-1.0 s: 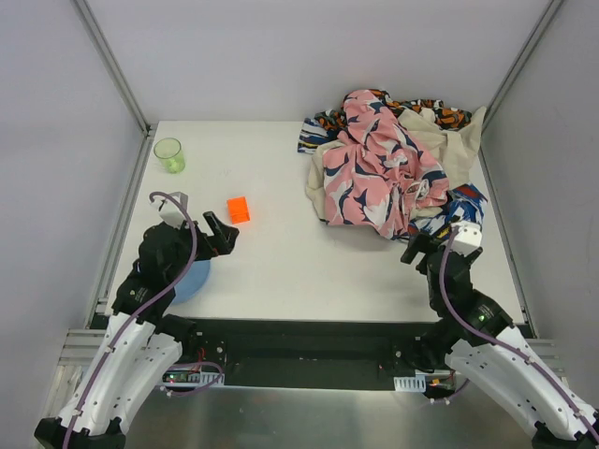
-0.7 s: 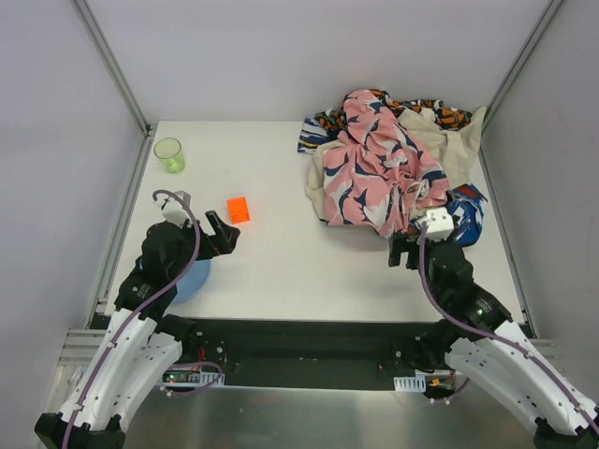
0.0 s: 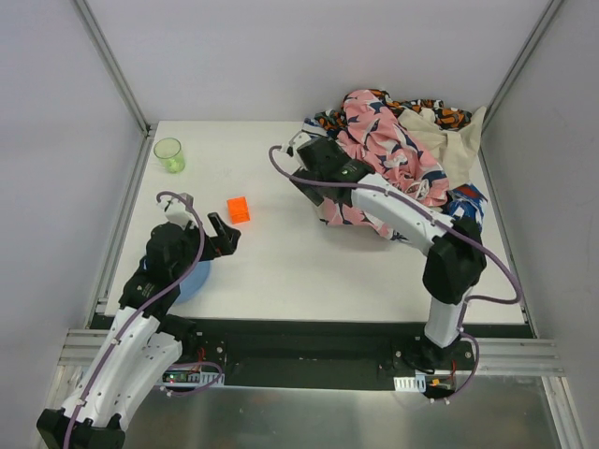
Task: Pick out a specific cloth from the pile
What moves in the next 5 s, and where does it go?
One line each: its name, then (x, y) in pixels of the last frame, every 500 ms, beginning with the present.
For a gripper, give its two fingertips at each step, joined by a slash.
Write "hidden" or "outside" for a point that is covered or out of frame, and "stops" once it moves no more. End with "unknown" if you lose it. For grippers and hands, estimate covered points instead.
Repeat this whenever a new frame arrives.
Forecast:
pink patterned cloth: (382, 170) (390, 166) (393, 166) (382, 184) (365, 197) (426, 132) (432, 142) (434, 145) stops
cream cloth: (401, 163) (397, 165) (397, 166) (405, 168) (407, 173) (394, 155) (408, 165) stops
black cloth: hidden hidden hidden hidden hidden (357, 189) (354, 186) (355, 187) (344, 193) (316, 183) (277, 152)
blue patterned cloth: (402, 185) (402, 185) (405, 183) (406, 181) (403, 177) (387, 198) stops
left gripper: (212, 214)/(197, 223) (210, 213)/(196, 223) (210, 211)/(196, 221) (206, 213)/(192, 223) (203, 214)/(190, 224) (207, 213)/(193, 222) (254, 190)/(240, 198) (324, 162)/(316, 176) (329, 169)/(324, 178) (299, 162)/(296, 167) (264, 123)/(260, 129)
right gripper: (314, 203)/(329, 206) (354, 197)/(368, 208) (357, 199)/(368, 210) (346, 216)/(354, 223) (335, 231)/(341, 235) (405, 164)/(411, 168) (401, 149)/(407, 153) (409, 140)/(414, 145) stops

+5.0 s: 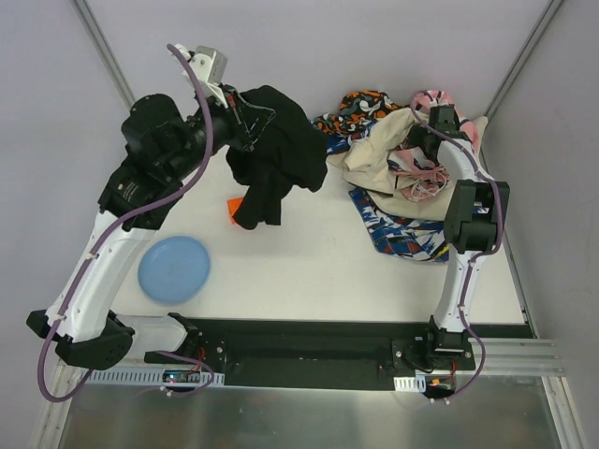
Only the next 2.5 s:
black cloth: (276, 152) (262, 122) (236, 114) (243, 147) stops
left gripper: (263, 123)/(259, 128) (245, 81)/(239, 85) (238, 81)/(225, 81) (249, 110)/(216, 109) (245, 109)/(221, 113) (245, 216)/(227, 219)
right gripper: (410, 138)/(415, 143) (426, 156)/(436, 168) (450, 188)/(468, 205) (430, 228)/(447, 245) (419, 244)/(437, 259) (416, 252)/(433, 267)

